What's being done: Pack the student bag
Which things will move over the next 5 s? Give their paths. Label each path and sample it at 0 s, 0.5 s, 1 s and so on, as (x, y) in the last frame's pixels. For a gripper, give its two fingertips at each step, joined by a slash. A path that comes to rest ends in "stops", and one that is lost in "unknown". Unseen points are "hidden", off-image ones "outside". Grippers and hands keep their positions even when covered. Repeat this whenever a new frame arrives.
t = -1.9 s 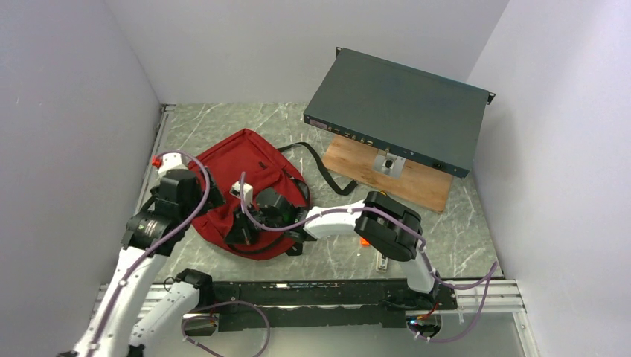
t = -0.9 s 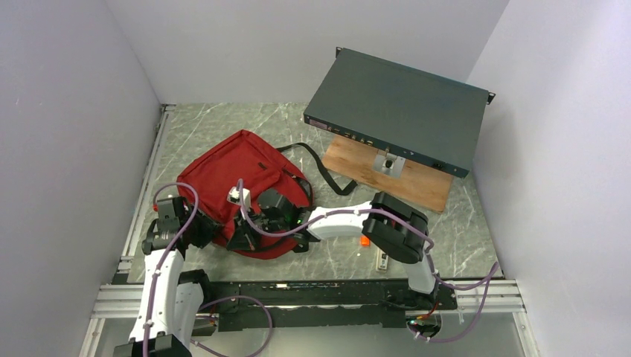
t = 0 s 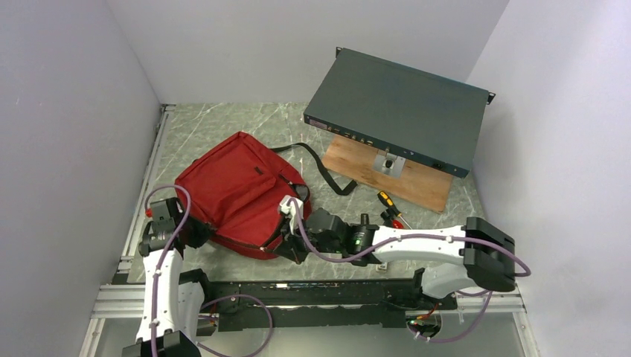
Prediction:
red backpack: (242, 194) (242, 194) (243, 194) (243, 194) (245, 194) (245, 194) (244, 194) (244, 194) (244, 197) (244, 202) (245, 208)
robot's left gripper: (213, 230)/(213, 229) (215, 238)/(228, 217) (235, 245)/(244, 232) (240, 240)/(240, 240) (238, 240)/(238, 240) (220, 232)/(237, 219) (265, 225)/(284, 233) (281, 222)/(296, 229) (284, 232)/(284, 232) (275, 245)/(275, 245) (275, 267)/(275, 267)
robot's right gripper: (274, 252)/(274, 252) (265, 253)/(265, 253) (265, 248)/(265, 248) (288, 232)/(288, 232) (309, 213)/(309, 213) (309, 207)/(309, 207) (305, 210)/(305, 210) (308, 210)/(308, 210) (313, 208)/(314, 208) (317, 189)/(317, 189) (310, 177)/(311, 177)

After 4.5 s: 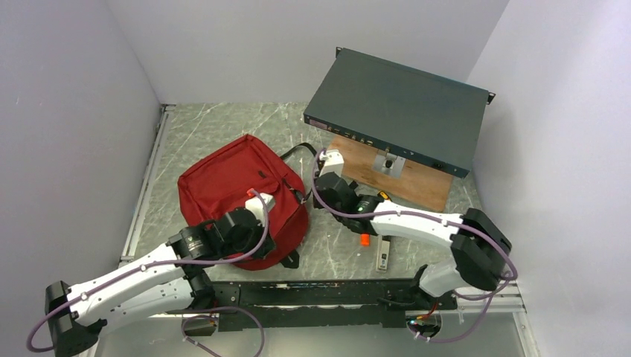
red backpack: (244, 202) (245, 208) (246, 213) (246, 213) (246, 213) (246, 213) (246, 213) stops
robot's left gripper: (275, 246)/(275, 246) (276, 267)/(276, 267) (281, 267)/(290, 272) (283, 268)/(292, 273) (283, 268)/(293, 273) (284, 268)/(293, 273) (283, 269)/(292, 274) (286, 271)/(286, 271) (292, 272)/(292, 272) (293, 273)/(293, 273) (297, 271)/(297, 271)
robot's right gripper: (315, 188)/(315, 188) (309, 178)/(309, 178) (295, 212)/(303, 208) (300, 228)/(309, 223) (299, 228)/(310, 222) (304, 229)/(312, 225) (309, 226)/(309, 225) (307, 208)/(307, 208) (299, 193)/(299, 193) (304, 195)/(305, 194) (297, 187)/(297, 187)

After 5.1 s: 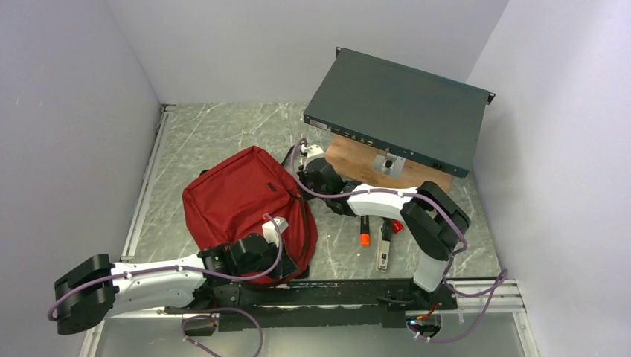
robot's left gripper: (298, 270)/(298, 270) (299, 250)/(312, 256) (260, 224)/(281, 231) (229, 212)/(257, 213) (259, 190)/(272, 188) (271, 182)/(278, 180) (268, 185)/(268, 185) (263, 191)/(263, 191) (262, 194)/(262, 194) (258, 204)/(258, 204) (238, 216)/(238, 216)
robot's right gripper: (299, 185)/(299, 185) (301, 177)/(310, 174) (306, 210)/(319, 204) (284, 233)/(290, 228) (306, 240)/(307, 239) (306, 239)/(307, 238) (296, 233)/(305, 228) (290, 191)/(305, 190) (278, 192)/(291, 192) (286, 194)/(286, 194) (287, 193)/(287, 192)

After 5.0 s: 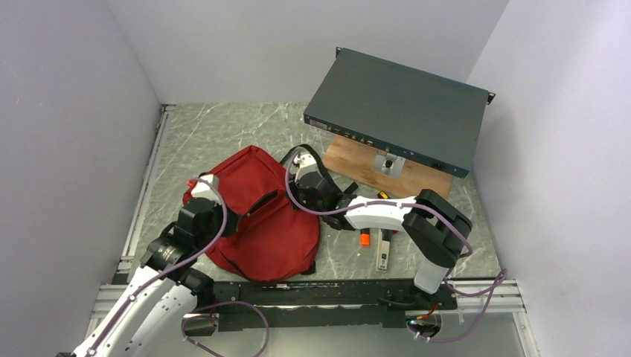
black and orange highlighter: (365, 230) (365, 230) (365, 230) (365, 230) (362, 230) (356, 232) (345, 221) (322, 203) (305, 200) (292, 202) (278, 209)
robot's left gripper: (239, 216)/(239, 216) (221, 226)/(221, 226) (213, 230)/(235, 219) (230, 211)/(254, 212) (233, 214)/(255, 222) (230, 190)/(257, 196) (239, 183)/(264, 190) (241, 188)/(266, 197) (242, 182)/(263, 189) (249, 190)/(268, 198) (247, 185)/(247, 185)
robot's right gripper: (287, 193)/(287, 193) (286, 183)/(286, 183) (295, 194)/(310, 186) (353, 228)/(373, 226) (357, 231)/(372, 232) (357, 233)/(359, 233) (347, 224)/(351, 223) (323, 206)/(327, 205) (297, 207)/(301, 206) (289, 206)/(293, 205) (277, 215)/(281, 215)

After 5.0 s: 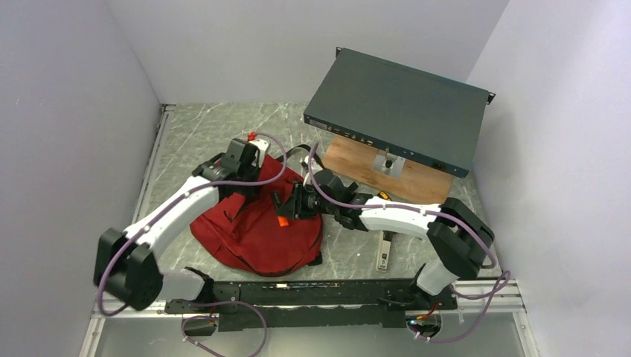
black and orange highlighter: (279, 209) (254, 205) hidden hidden hidden hidden hidden hidden hidden hidden hidden
beige and black stapler: (384, 248) (384, 248) (384, 248) (384, 248) (384, 248) (384, 248) (349, 237) (307, 225) (264, 213) (250, 214) (246, 196)
robot's right gripper: (278, 214)/(282, 213) (254, 213)/(258, 213) (235, 190)/(239, 189) (245, 201)/(250, 199) (290, 216)/(302, 212) (375, 235)/(397, 243) (385, 250)/(389, 251) (340, 239)/(345, 239) (263, 215)/(266, 215) (248, 221)/(251, 222) (245, 191)/(248, 193)

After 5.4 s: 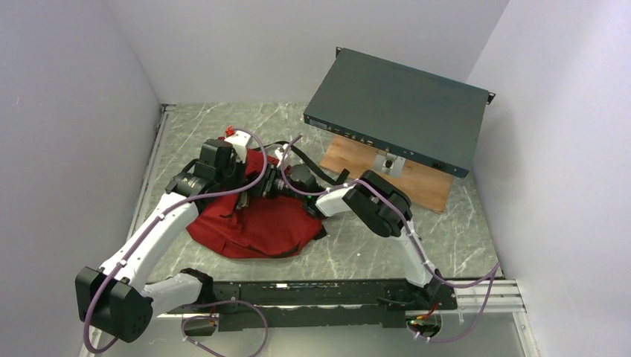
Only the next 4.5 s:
robot's right gripper: (240, 187)/(242, 188) (238, 180)/(240, 183) (235, 185)/(240, 191) (245, 192)/(251, 196) (230, 191)/(233, 193) (242, 201)/(247, 203) (221, 189)/(225, 190) (261, 206)/(270, 206) (358, 207)/(377, 209) (396, 204)/(416, 218)

